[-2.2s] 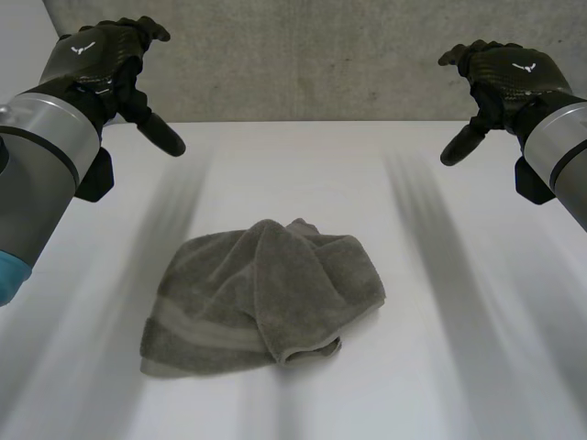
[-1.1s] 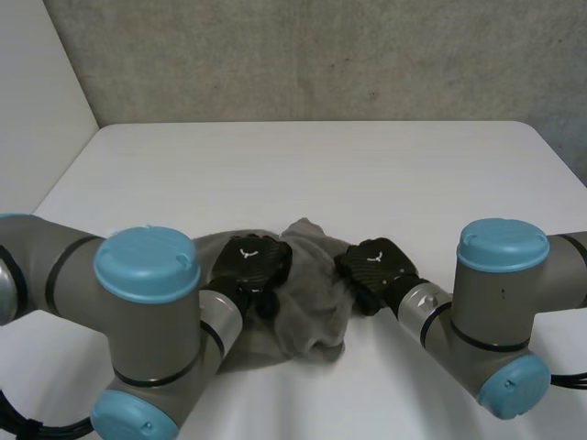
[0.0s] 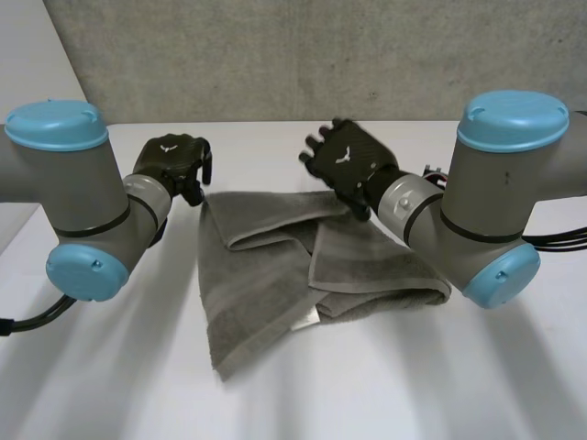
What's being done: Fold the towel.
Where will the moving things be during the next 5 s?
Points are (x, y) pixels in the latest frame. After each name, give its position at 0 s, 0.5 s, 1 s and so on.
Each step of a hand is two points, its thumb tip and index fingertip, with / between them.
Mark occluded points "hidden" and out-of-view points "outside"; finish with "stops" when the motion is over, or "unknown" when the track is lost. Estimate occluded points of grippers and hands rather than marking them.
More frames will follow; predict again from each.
gray towel: (303, 269) (302, 272) (304, 272) (307, 267) (302, 252) (293, 223) (307, 168) (291, 210) (293, 243) stops
left robot hand: (197, 202)/(206, 182) (244, 288)/(266, 226) (274, 330)/(297, 259) (253, 300)/(260, 261) (198, 239)/(195, 212) (150, 155)/(148, 120) (162, 126)/(173, 94) (176, 236)/(190, 202) (172, 290)/(206, 233) (200, 325)/(235, 261) (236, 336)/(256, 288)
right robot hand: (361, 218)/(302, 159) (364, 255)/(317, 206) (366, 279)/(333, 237) (375, 271)/(354, 235) (417, 227)/(397, 199) (486, 156)/(461, 132) (461, 98)/(442, 72) (438, 233)/(411, 201) (438, 298)/(397, 245) (424, 324)/(375, 271) (420, 327)/(373, 282)

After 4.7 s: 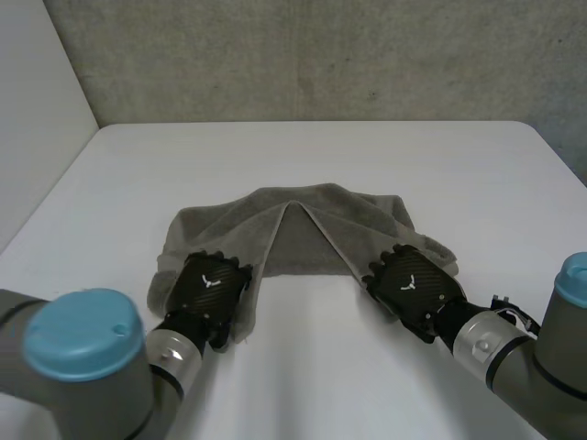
gray towel: (295, 244) (295, 244) (295, 241) (295, 238) (307, 226) (300, 96) (293, 165) (295, 202) (297, 212) stops
left robot hand: (220, 346)/(246, 286) (247, 329)/(263, 289) (220, 302)/(238, 259) (184, 262)/(194, 227) (135, 203)/(141, 175) outside (160, 184)/(167, 160) (162, 236)/(172, 197) (173, 287)/(188, 229) (189, 308)/(209, 239) (175, 287)/(188, 239)
right robot hand: (418, 334)/(367, 287) (421, 323)/(377, 279) (409, 322)/(373, 282) (419, 272)/(389, 233) (492, 197)/(467, 171) outside (431, 185)/(412, 162) (445, 238)/(423, 204) (450, 275)/(427, 235) (442, 267)/(419, 231) (445, 253)/(424, 215)

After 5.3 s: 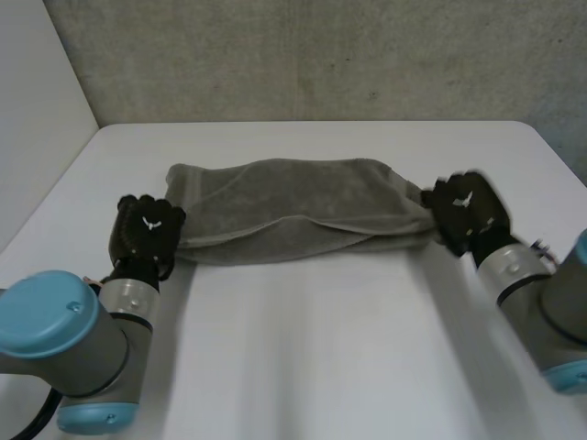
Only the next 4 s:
gray towel: (296, 212) (322, 211) (318, 214) (333, 134) (324, 219) (324, 234) (324, 237) (322, 241) (322, 241)
left robot hand: (166, 274)/(176, 239) (98, 236)/(112, 190) (108, 213)/(125, 175) (112, 126)/(121, 95) (108, 227)/(119, 199) (138, 229)/(150, 200) (176, 221)/(188, 186) (185, 226)/(200, 165) (160, 240)/(172, 157)
right robot hand: (447, 245)/(427, 206) (531, 194)/(513, 174) (515, 165)/(494, 143) (501, 60)/(487, 34) (523, 175)/(506, 158) (502, 199)/(486, 177) (471, 209)/(453, 177) (468, 223)/(446, 165) (484, 241)/(456, 170)

